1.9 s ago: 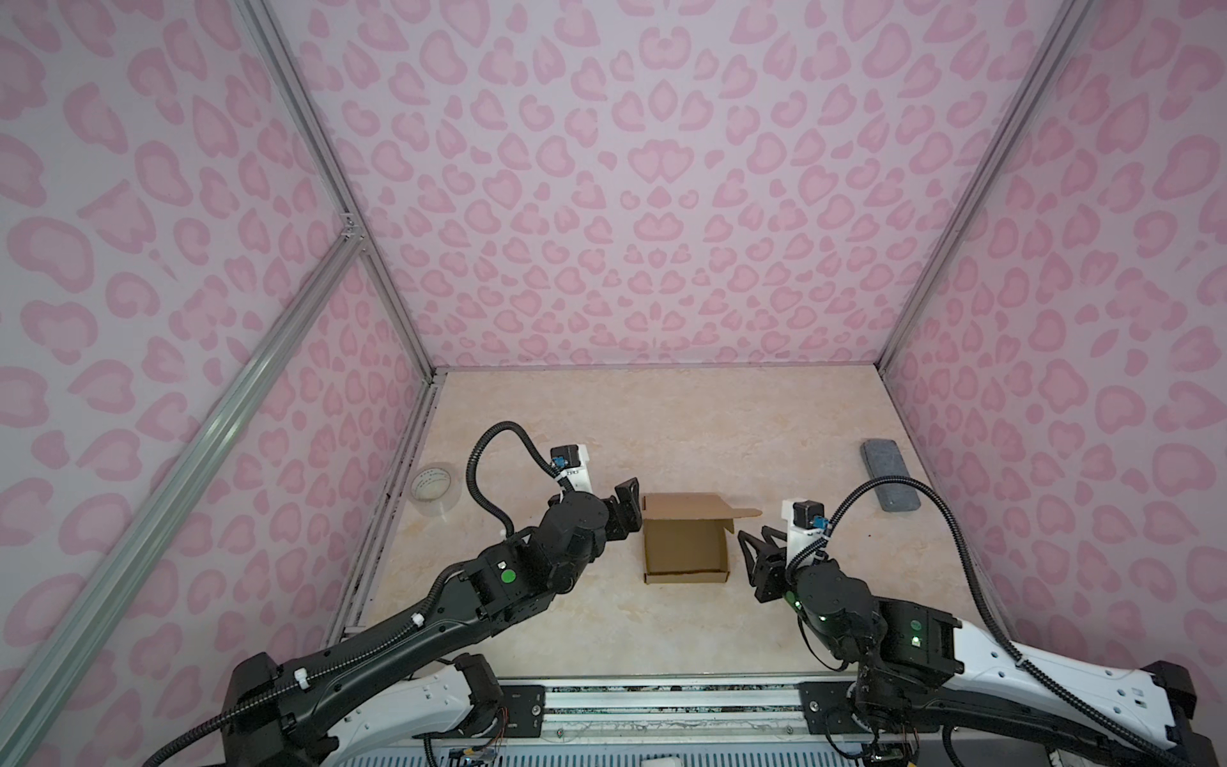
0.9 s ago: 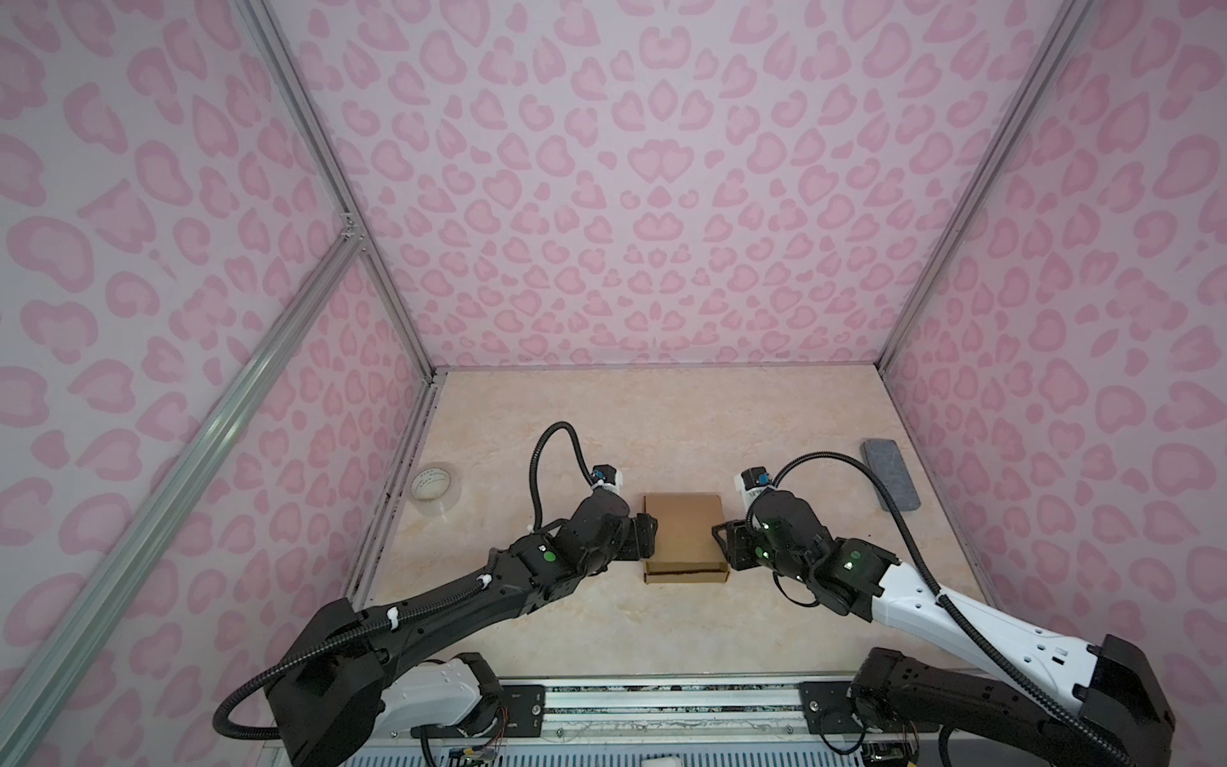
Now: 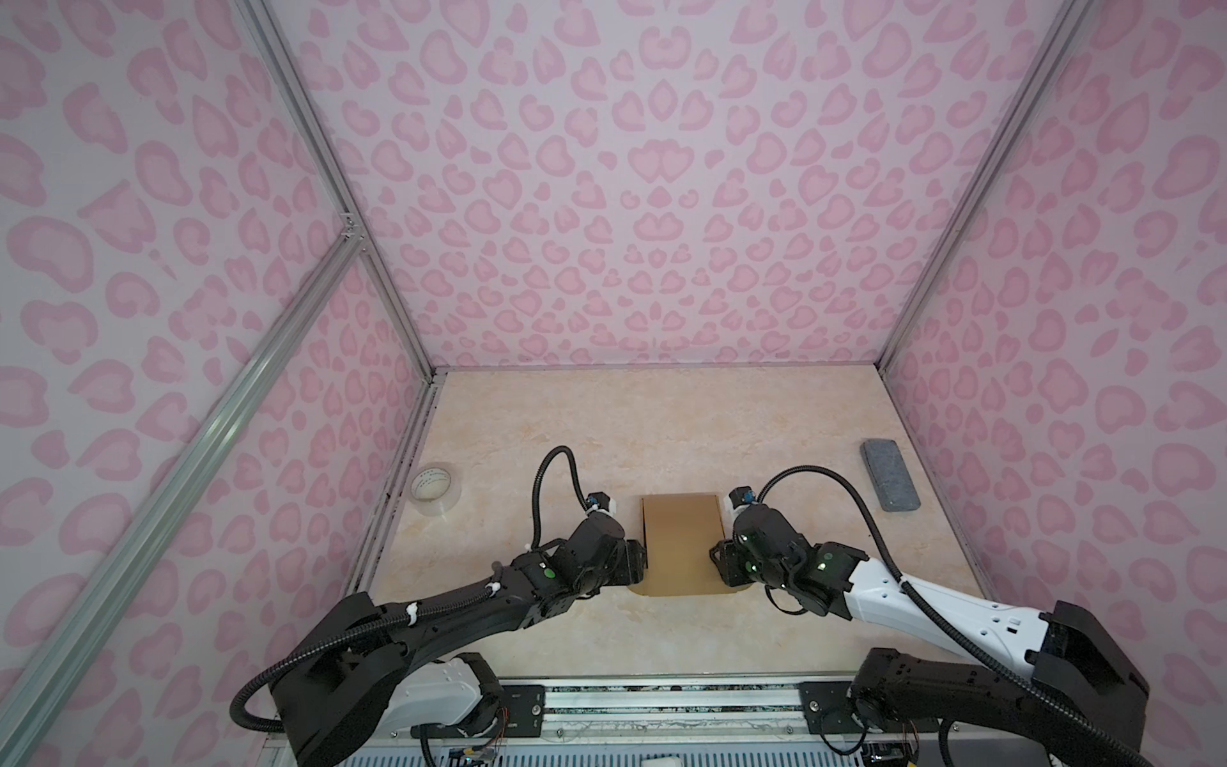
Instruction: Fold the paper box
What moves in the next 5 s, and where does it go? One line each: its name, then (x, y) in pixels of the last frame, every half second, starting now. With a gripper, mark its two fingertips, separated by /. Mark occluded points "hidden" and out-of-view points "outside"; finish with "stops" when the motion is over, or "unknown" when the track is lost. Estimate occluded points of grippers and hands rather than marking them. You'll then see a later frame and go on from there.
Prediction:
robot's left gripper: (614, 555)/(645, 553) (616, 552)/(646, 550) (619, 563)/(651, 559) (625, 570)/(655, 564) (633, 570)/(663, 564) (634, 572)/(663, 567) (636, 573)/(665, 568) (638, 575)/(667, 570) stops
robot's right gripper: (711, 554)/(729, 551) (714, 550)/(733, 546) (724, 568)/(745, 564) (725, 579)/(746, 575) (722, 582)/(744, 578) (724, 579)/(746, 575) (715, 577)/(739, 574) (712, 579)/(735, 577) stops

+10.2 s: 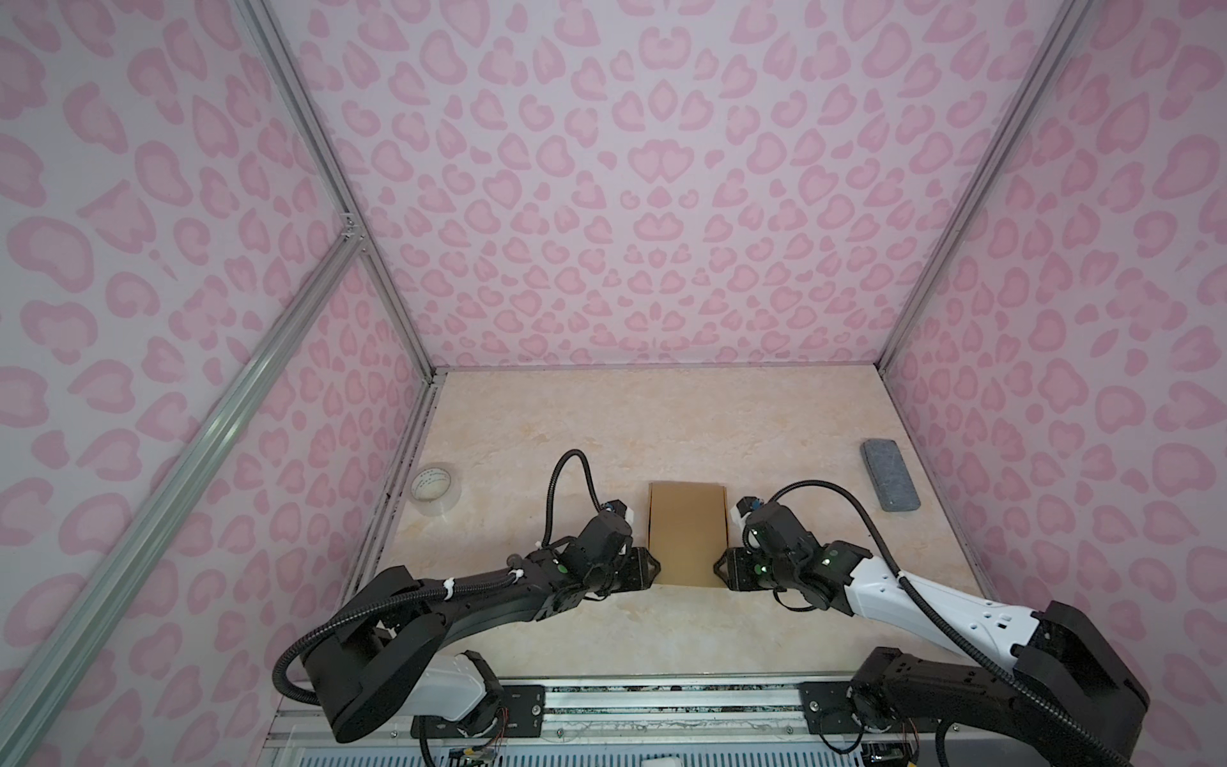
robot's left gripper: (641, 570)/(659, 567) (636, 568)/(656, 567) (640, 569)/(660, 566) (641, 567)/(661, 564) (621, 523)/(650, 519) (637, 493)/(666, 489) (632, 504)/(661, 499) (632, 508)/(661, 502) (634, 520)/(662, 512) stops

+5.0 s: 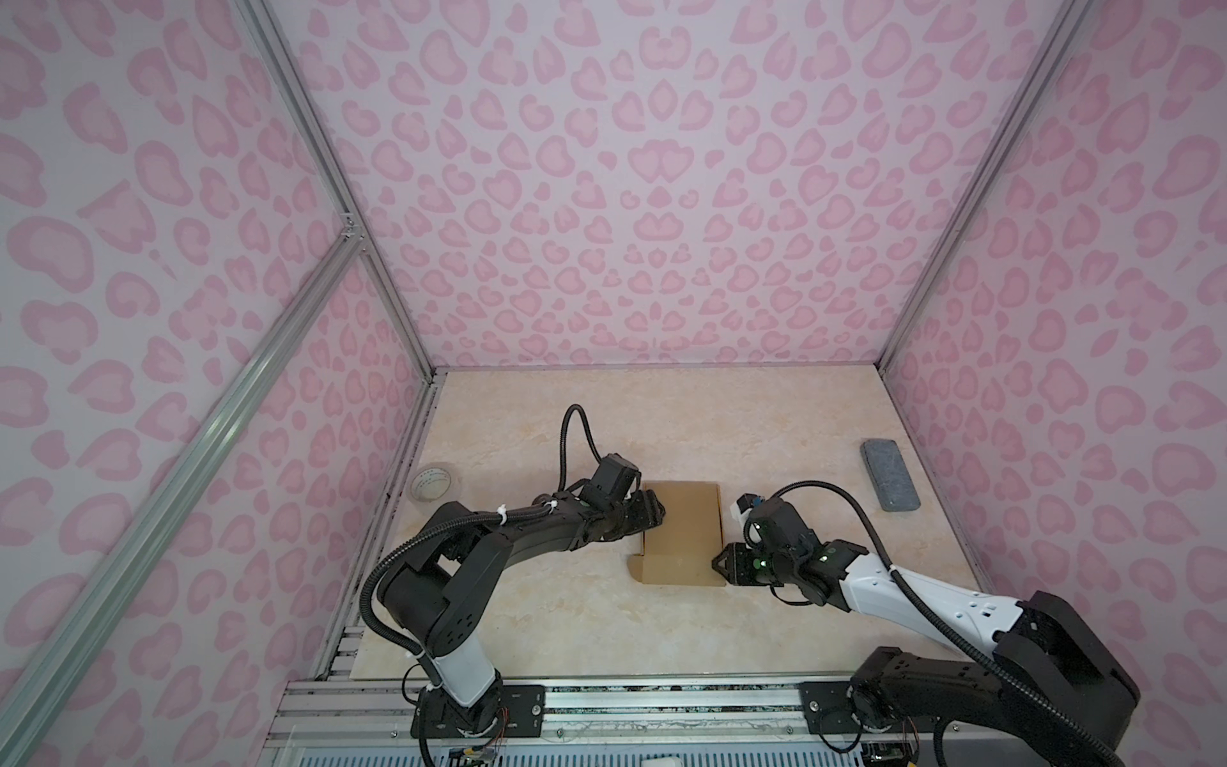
robot's left gripper: (637, 522)/(664, 513) (636, 523)/(663, 513) (626, 518)/(654, 510) (629, 562)/(657, 555) (642, 570)/(668, 563) (645, 568)/(668, 562) (645, 568)/(667, 563) (640, 567)/(664, 562) (626, 549)/(655, 544) (619, 498)/(650, 493) (640, 435)/(673, 432)

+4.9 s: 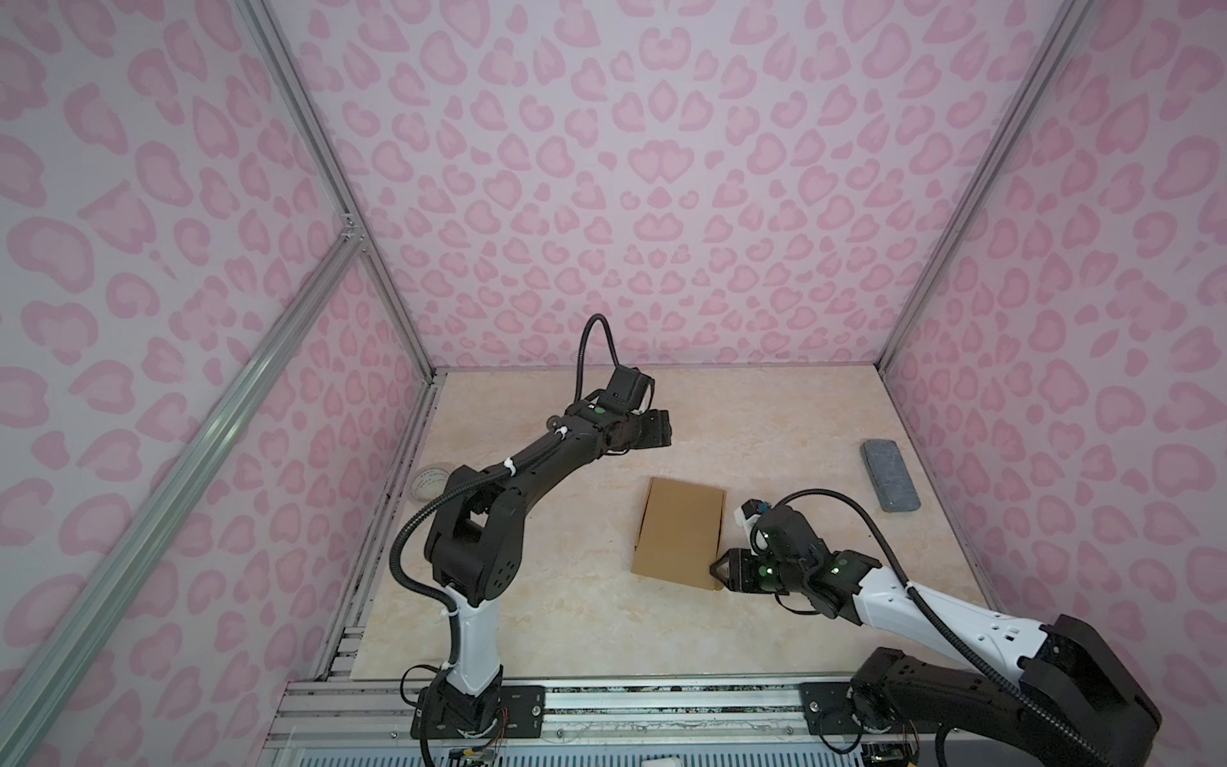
robot's left gripper: (639, 435)/(671, 431) (641, 450)/(672, 449) (650, 467)/(680, 466) (649, 470)/(679, 469) (649, 478)/(678, 477) (643, 489)/(673, 485) (637, 501)/(666, 492) stops

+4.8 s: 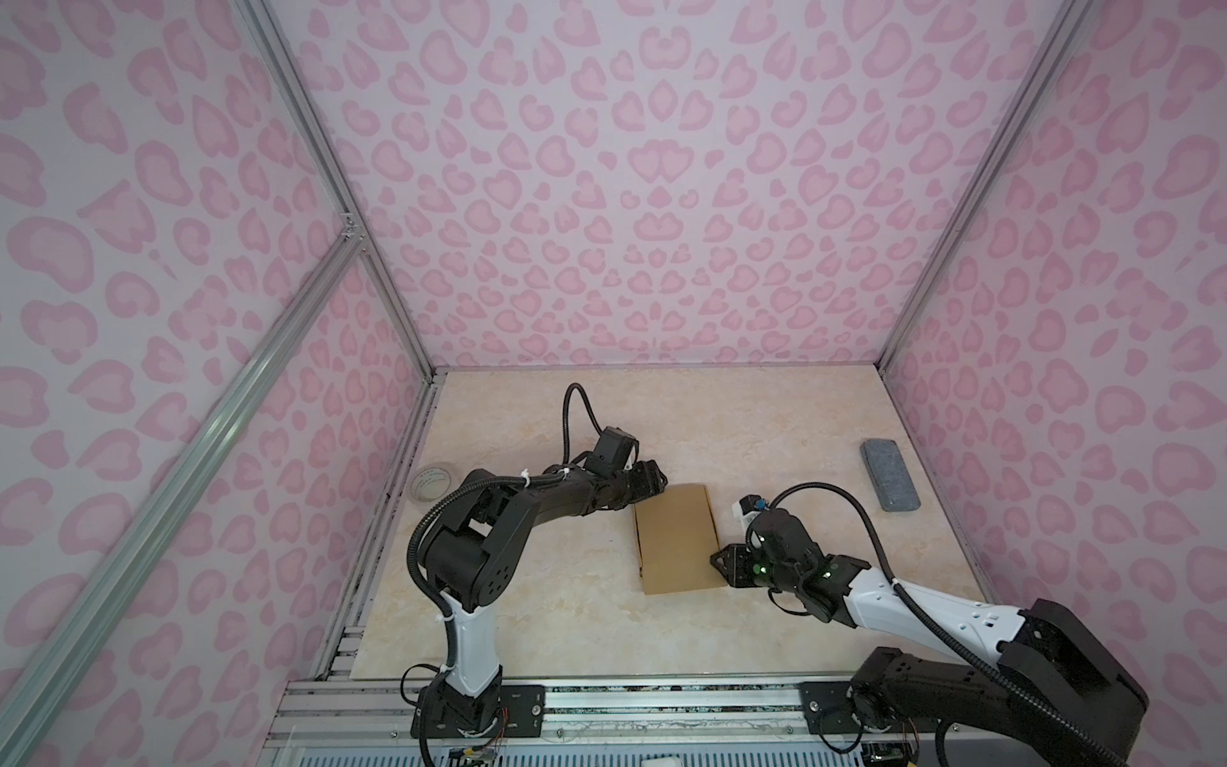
robot's right gripper: (713, 559)/(721, 559) (715, 557)/(724, 556) (714, 555)/(724, 554) (720, 556)/(730, 555) (722, 558)/(734, 558) (725, 568)/(743, 569) (718, 578)/(738, 579) (712, 576)/(730, 577) stops

